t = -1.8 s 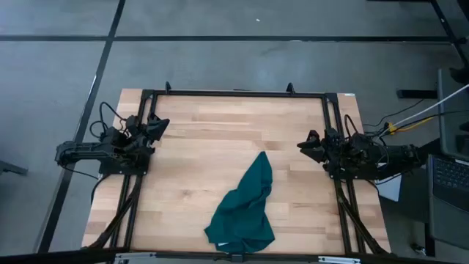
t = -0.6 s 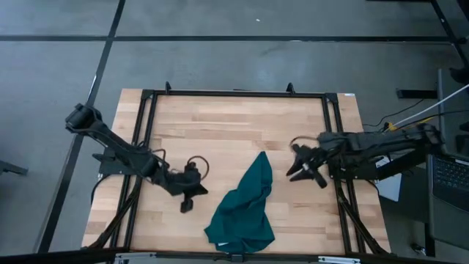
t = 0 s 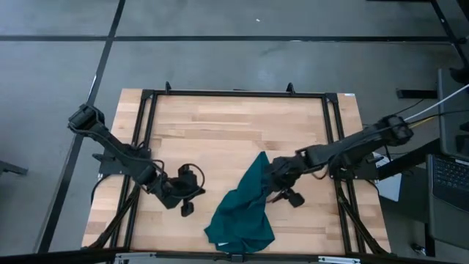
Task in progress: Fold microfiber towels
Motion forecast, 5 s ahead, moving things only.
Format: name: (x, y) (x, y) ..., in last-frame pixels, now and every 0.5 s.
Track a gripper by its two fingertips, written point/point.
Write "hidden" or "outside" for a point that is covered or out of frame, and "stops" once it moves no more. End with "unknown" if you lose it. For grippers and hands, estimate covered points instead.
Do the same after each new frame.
teal microfiber towel: (243, 210) (243, 210) (249, 211) (254, 211) (258, 212) (258, 212) (258, 212) (258, 212) (258, 211) (257, 210) (255, 206)
robot's left gripper: (205, 192)/(205, 193) (202, 194)/(202, 195) (207, 211)/(207, 211) (222, 223)/(222, 223) (236, 221)/(235, 224) (252, 229)/(250, 232) (251, 227)/(249, 231) (247, 230)/(245, 233) (258, 225)/(256, 228) (255, 224)/(253, 227) (254, 214)/(254, 215)
robot's right gripper: (272, 203)/(267, 196) (265, 205)/(260, 198) (275, 202)/(275, 201) (287, 202)/(286, 201) (287, 205)/(282, 195) (295, 214)/(290, 204) (288, 214)/(284, 205) (284, 211)/(281, 201) (290, 216)/(286, 206) (289, 215)/(285, 204) (286, 215)/(283, 206)

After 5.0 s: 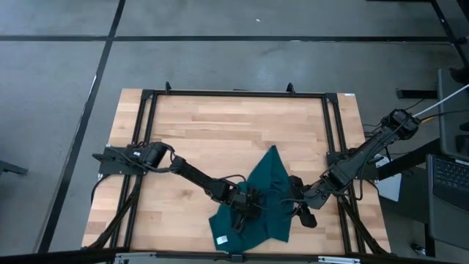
teal microfiber towel: (255, 206) (252, 198) (251, 193) (246, 188) stops
robot's left gripper: (254, 214)/(254, 215) (251, 206)/(251, 206) (243, 198)/(243, 198) (236, 187)/(236, 187) (232, 176)/(232, 176) (239, 193)/(239, 193) (235, 198)/(235, 200) (237, 195)/(236, 200) (239, 202)/(237, 207) (245, 203)/(242, 209) (239, 200)/(237, 206)
robot's right gripper: (286, 215)/(283, 206) (284, 214)/(281, 205) (281, 213)/(279, 203) (278, 211)/(277, 202) (275, 211)/(273, 202) (274, 212)/(272, 202) (274, 214)/(272, 204) (270, 213)/(267, 200) (265, 218)/(262, 205) (267, 221)/(263, 208) (268, 222)/(264, 209)

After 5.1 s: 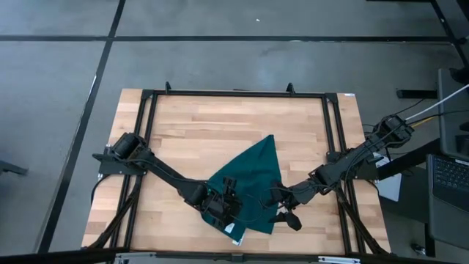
teal microfiber towel: (244, 191) (243, 189) (239, 178) (232, 174) (227, 173) (227, 174) (225, 172) (230, 180) (228, 182) (224, 181) (221, 180)
robot's left gripper: (238, 198)/(237, 203) (233, 188)/(233, 188) (202, 142)/(202, 142) (187, 133)/(189, 135) (195, 144)/(195, 144) (200, 139)/(200, 139) (186, 129)/(187, 129) (177, 126)/(177, 127) (183, 136)/(184, 137) (195, 177)/(195, 177) (205, 203)/(205, 203)
robot's right gripper: (268, 222)/(264, 209) (268, 223)/(264, 210) (264, 218)/(261, 206) (262, 216)/(260, 205) (256, 208)/(253, 198) (245, 218)/(242, 208) (242, 214)/(241, 204) (261, 235)/(260, 226) (245, 217)/(246, 207) (249, 219)/(249, 208) (252, 220)/(251, 209)

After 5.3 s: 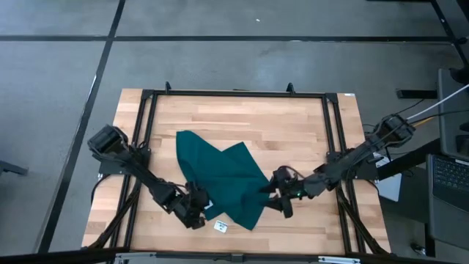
teal microfiber towel: (221, 180) (217, 183) (216, 184) (215, 185) (215, 185) (215, 185) (215, 183) (219, 176) (226, 168) stops
robot's left gripper: (209, 205)/(209, 205) (177, 205)/(177, 205) (198, 200)/(198, 200) (211, 193)/(211, 193) (211, 190)/(211, 190) (209, 188)/(209, 188) (206, 182)/(207, 182) (202, 183)/(202, 183) (197, 181)/(197, 182) (186, 188)/(186, 188) (179, 196)/(179, 196)
robot's right gripper: (258, 203)/(256, 192) (265, 201)/(261, 189) (262, 208)/(261, 195) (246, 168)/(249, 158) (236, 163)/(240, 155) (238, 151)/(243, 143) (241, 149)/(246, 141) (257, 136)/(262, 129) (268, 131)/(272, 126) (267, 185)/(264, 182) (264, 211)/(262, 205)

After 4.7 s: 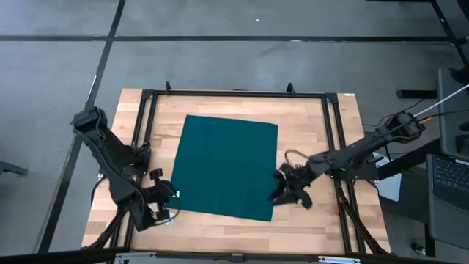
teal microfiber towel: (226, 168) (226, 168) (226, 169) (236, 175) (239, 175) (239, 175) (239, 175) (239, 175) (239, 175) (239, 176) (240, 179)
robot's left gripper: (177, 192)/(177, 192) (185, 192)/(185, 192) (198, 191)/(198, 191) (204, 196)/(205, 196) (193, 203)/(193, 203) (182, 219)/(181, 221) (189, 204)/(186, 211) (189, 205)/(187, 210) stops
robot's right gripper: (271, 204)/(267, 199) (256, 202)/(255, 197) (260, 193)/(260, 189) (275, 203)/(275, 199) (278, 206)/(277, 200) (287, 223)/(284, 213) (288, 226)/(285, 216) (284, 222)/(282, 216) (285, 223)/(283, 215) (279, 216)/(278, 208) (279, 213)/(279, 212)

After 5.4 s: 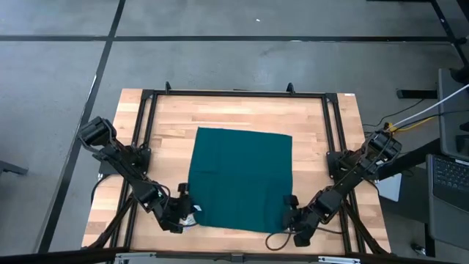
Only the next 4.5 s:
teal microfiber towel: (240, 180) (240, 170) (242, 159) (243, 154) (244, 153) (244, 153) (244, 153) (244, 153) (244, 153) (246, 159)
robot's left gripper: (197, 211)/(197, 211) (195, 185)/(195, 185) (203, 159)/(203, 159) (200, 143)/(200, 143) (201, 137)/(202, 138) (198, 128)/(200, 128) (222, 162)/(222, 162) (213, 160)/(213, 160) (197, 159)/(197, 159) (208, 177)/(208, 177)
robot's right gripper: (282, 225)/(282, 225) (282, 197)/(283, 197) (283, 161)/(283, 161) (289, 145)/(289, 145) (288, 142)/(291, 140) (287, 139)/(291, 135) (288, 166)/(289, 164) (293, 181)/(294, 178) (287, 186)/(287, 184) (300, 195)/(299, 193)

